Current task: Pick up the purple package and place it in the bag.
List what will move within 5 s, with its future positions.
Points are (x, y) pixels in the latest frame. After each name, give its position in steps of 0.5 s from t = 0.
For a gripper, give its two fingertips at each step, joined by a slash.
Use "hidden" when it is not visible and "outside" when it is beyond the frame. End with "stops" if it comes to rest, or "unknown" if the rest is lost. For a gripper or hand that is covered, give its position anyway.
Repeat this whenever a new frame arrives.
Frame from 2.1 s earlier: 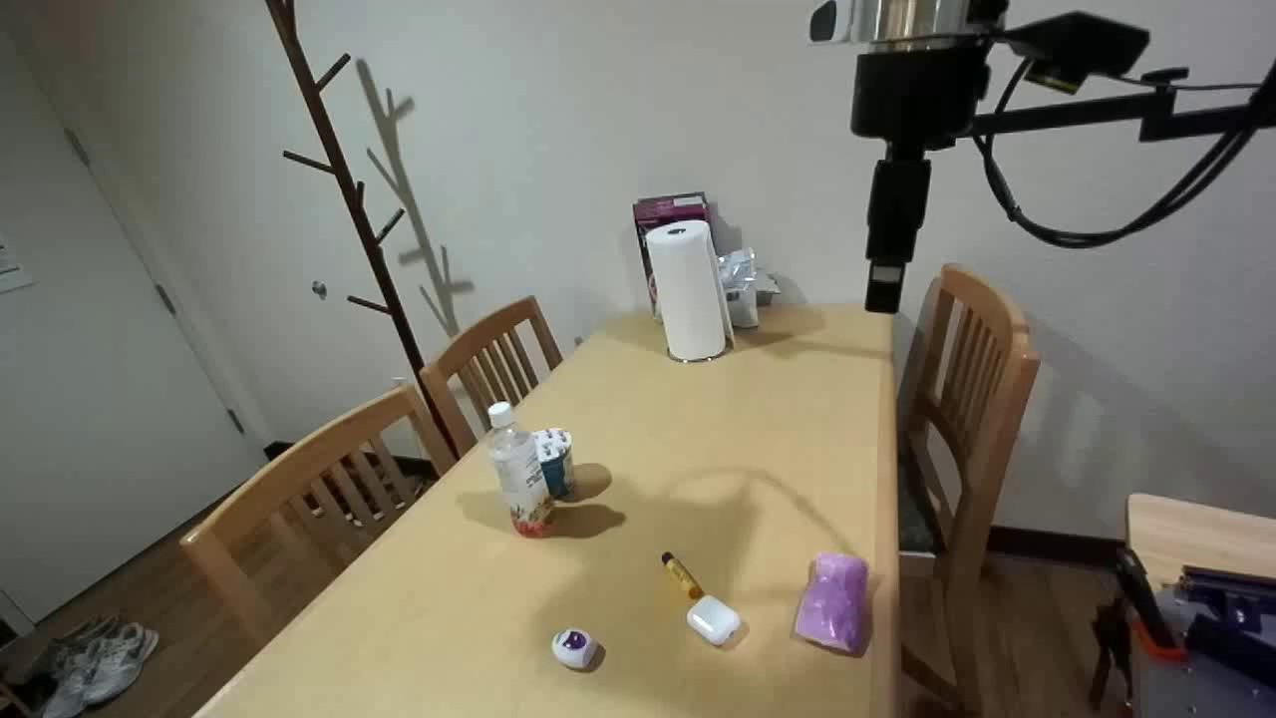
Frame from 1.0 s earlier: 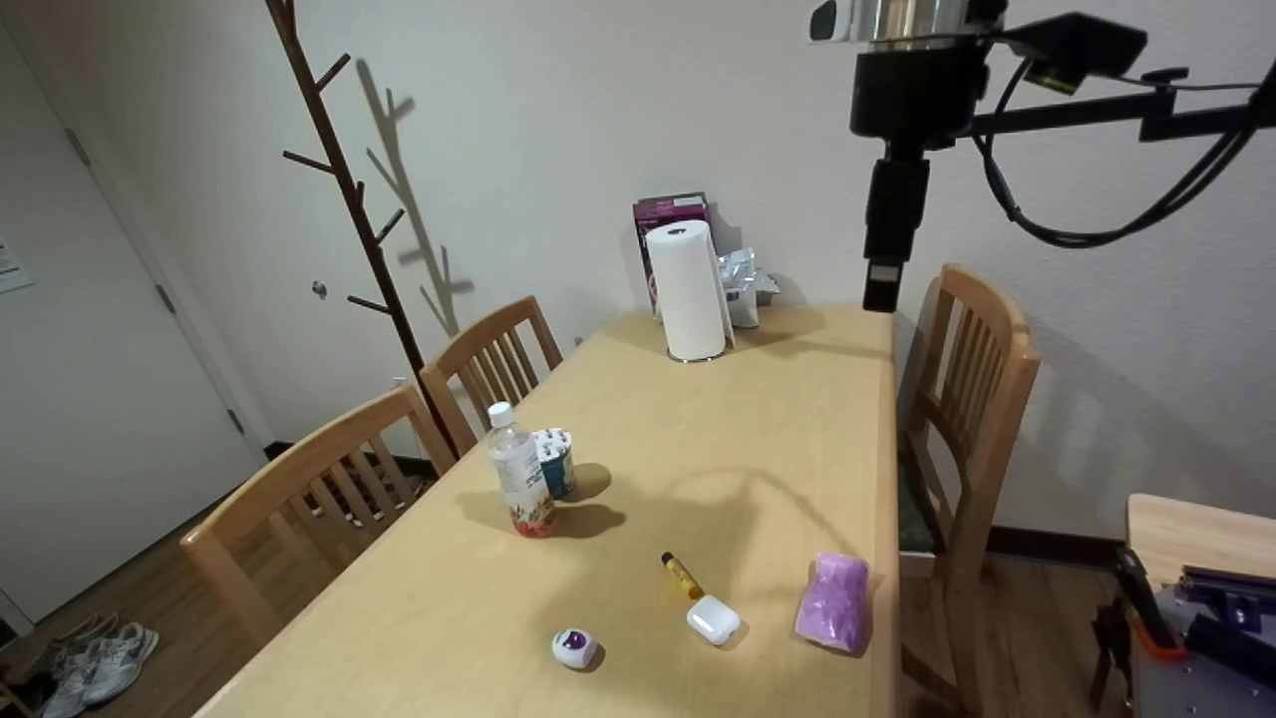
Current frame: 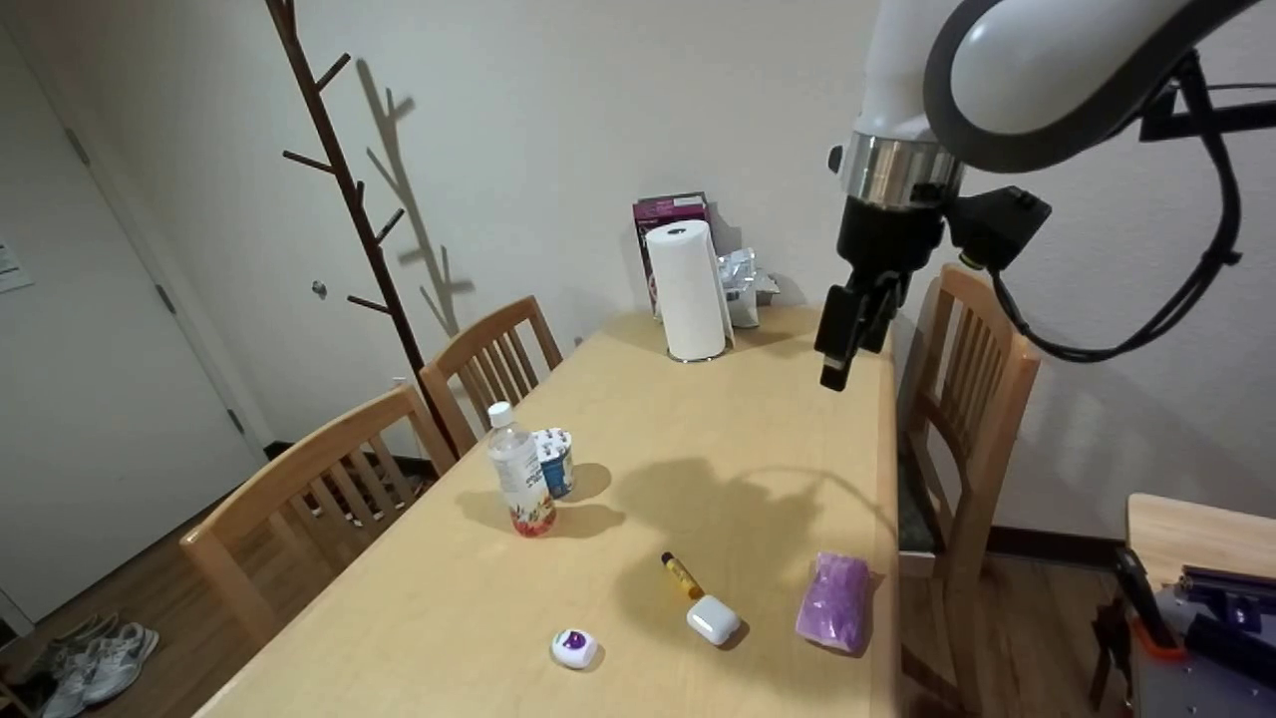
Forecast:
gripper: (871, 350)/(835, 385) (844, 397)/(783, 424) (846, 422)/(782, 448) (856, 477)/(785, 494) (856, 471)/(782, 481) (879, 547)/(803, 555) (881, 549)/(804, 555) (889, 588)/(808, 588) (872, 603)/(827, 602) (833, 603)/(824, 605) (805, 612)/(798, 617)

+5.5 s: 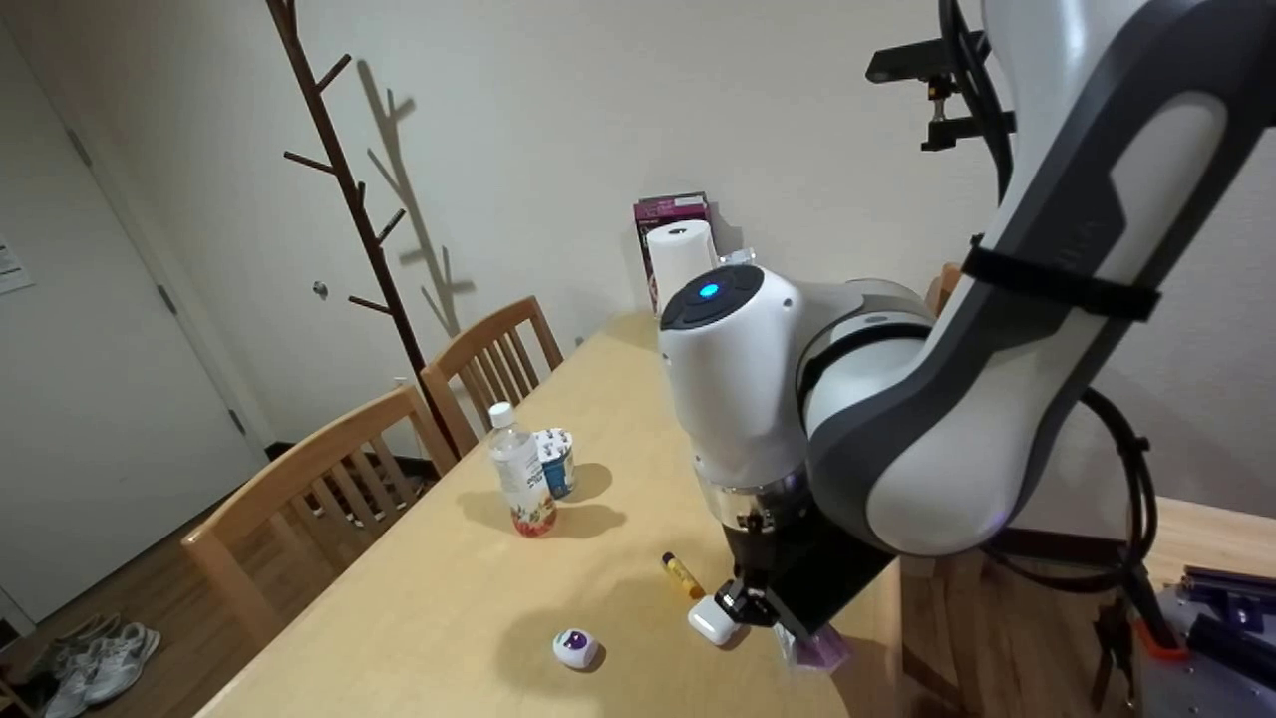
purple package: (807, 630) (772, 660) hidden hidden hidden hidden hidden hidden hidden hidden hidden
gripper: (798, 614)/(791, 620) (721, 664)/(716, 673) (681, 699)/(677, 709) outside outside outside outside outside outside outside outside

